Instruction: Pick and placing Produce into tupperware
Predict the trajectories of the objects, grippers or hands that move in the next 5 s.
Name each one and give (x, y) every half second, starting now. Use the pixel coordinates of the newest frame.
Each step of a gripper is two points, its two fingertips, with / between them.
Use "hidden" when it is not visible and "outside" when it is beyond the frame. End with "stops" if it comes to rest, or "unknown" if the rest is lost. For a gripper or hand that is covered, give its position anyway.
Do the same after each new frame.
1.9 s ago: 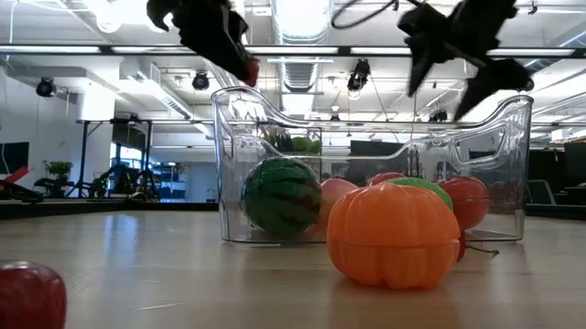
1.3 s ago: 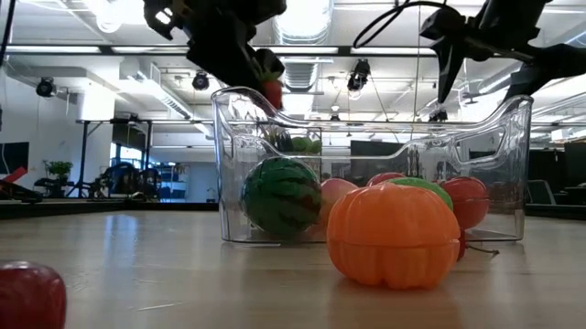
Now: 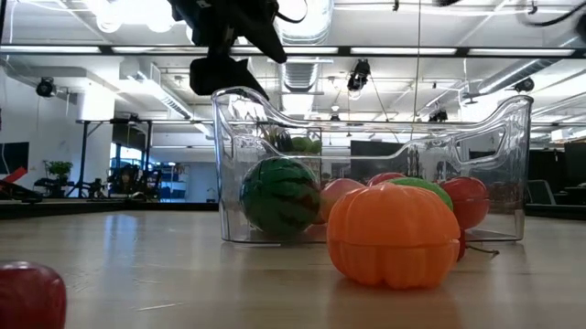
red toy tomato: hidden hidden hidden hidden hidden hidden hidden (439, 50) (444, 90) (453, 156) (461, 208)
robot's left gripper: (265, 98)/(280, 64) (265, 98)/(280, 65) (264, 97)/(278, 64) (262, 97)/(275, 62) (261, 94)/(274, 57) (260, 93)/(272, 54) (260, 93)/(272, 54) (209, 111)/(216, 78) (119, 84)/(123, 58) outside outside
robot's right gripper: outside outside outside outside outside outside outside outside/(442, 16) (402, 5)/(420, 50) (417, 4)/(433, 48) (409, 12)/(426, 51)

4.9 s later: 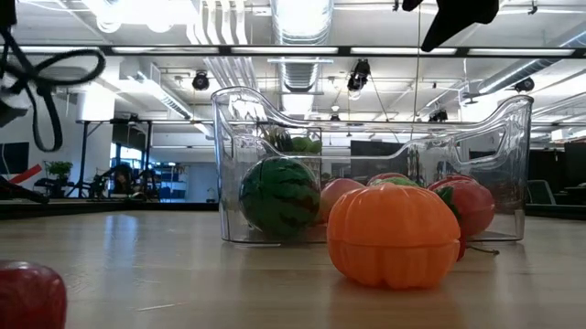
red strawberry: hidden hidden hidden hidden hidden hidden hidden hidden (315, 108) (326, 208) (326, 212)
robot's left gripper: outside outside outside outside outside outside outside (286, 48)/(291, 30) (307, 70)/(323, 35) (231, 87)/(242, 50) (210, 96)/(217, 64)
robot's right gripper: (409, 12)/(426, 51) (409, 13)/(426, 51) (409, 13)/(426, 51) (409, 13)/(426, 51) (409, 13)/(426, 51) (408, 12)/(426, 51) (413, 19)/(434, 55) (449, 7)/(476, 38) outside/(492, 32) outside outside

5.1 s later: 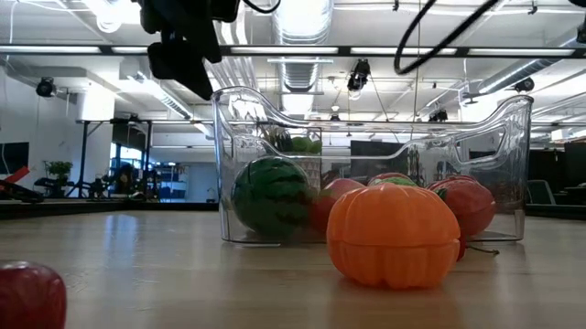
robot's left gripper: (210, 96)/(216, 64) (206, 99)/(211, 69) (202, 101)/(207, 73) (204, 101)/(209, 74) (204, 101)/(209, 74) (205, 101)/(209, 74) (204, 101)/(210, 74) (204, 101)/(209, 74) (90, 105)/(50, 73) outside outside
robot's right gripper: outside outside outside outside outside (569, 34)/(579, 40) (386, 5)/(399, 21) outside/(470, 28) outside outside outside

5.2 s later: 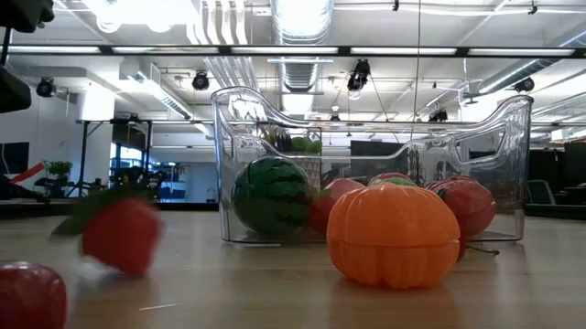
red toy tomato: (461, 208) (461, 208) (466, 208) (471, 208) stops
red strawberry with leafy stem: (115, 232) (175, 241) (179, 242) (184, 243) (189, 243) (201, 229) (233, 179) hidden hidden hidden hidden
clear plastic bin: (372, 172) (372, 172) (378, 172) (385, 172) (390, 173) stops
green toy watermelon: (271, 196) (271, 196) (280, 197) (288, 197) stops
robot's left gripper: outside (110, 103)/outside (216, 152)/(109, 144) (244, 218)/(166, 254) (221, 239)/(175, 264) (207, 245)/(180, 259) (230, 168)/(214, 171) (277, 24)/(275, 17) (285, 98)/(291, 88) (220, 112)/(219, 95) (152, 95)/(160, 66)

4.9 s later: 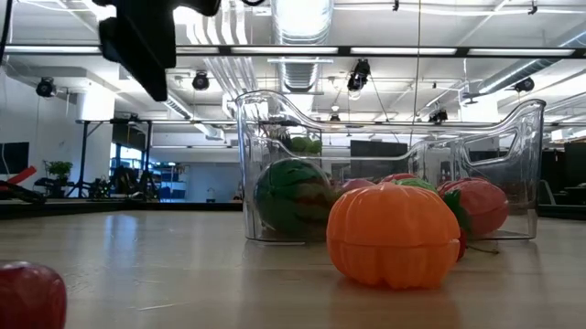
red strawberry: hidden hidden hidden hidden hidden hidden hidden (441, 45) (380, 155) hidden hidden
robot's left gripper: (162, 97)/(170, 70) (76, 96)/(76, 70) (2, 95)/outside outside outside outside outside outside outside outside outside
robot's right gripper: outside outside outside outside outside outside outside (450, 9)/(477, 32) (372, 57)/(411, 78) (382, 61)/(420, 81) (383, 63)/(421, 82)

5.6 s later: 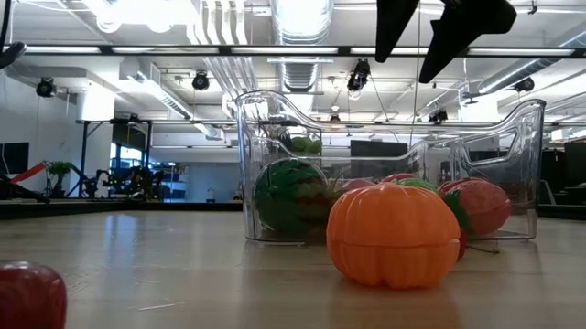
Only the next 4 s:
dark red cherry: hidden hidden hidden (186, 46) (270, 76) (322, 144) (353, 185) hidden hidden
robot's left gripper: outside outside outside (214, 2)/outside (296, 80)/(297, 75) (306, 92)/(314, 75) (59, 69)/(35, 55) outside outside
robot's right gripper: (382, 63)/(422, 82) (381, 63)/(423, 82) (386, 63)/(427, 83) (405, 24)/(446, 45) outside/(488, 21) (456, 3)/(488, 25) (460, 21)/(491, 38) (462, 29)/(493, 44) (462, 28)/(494, 44)

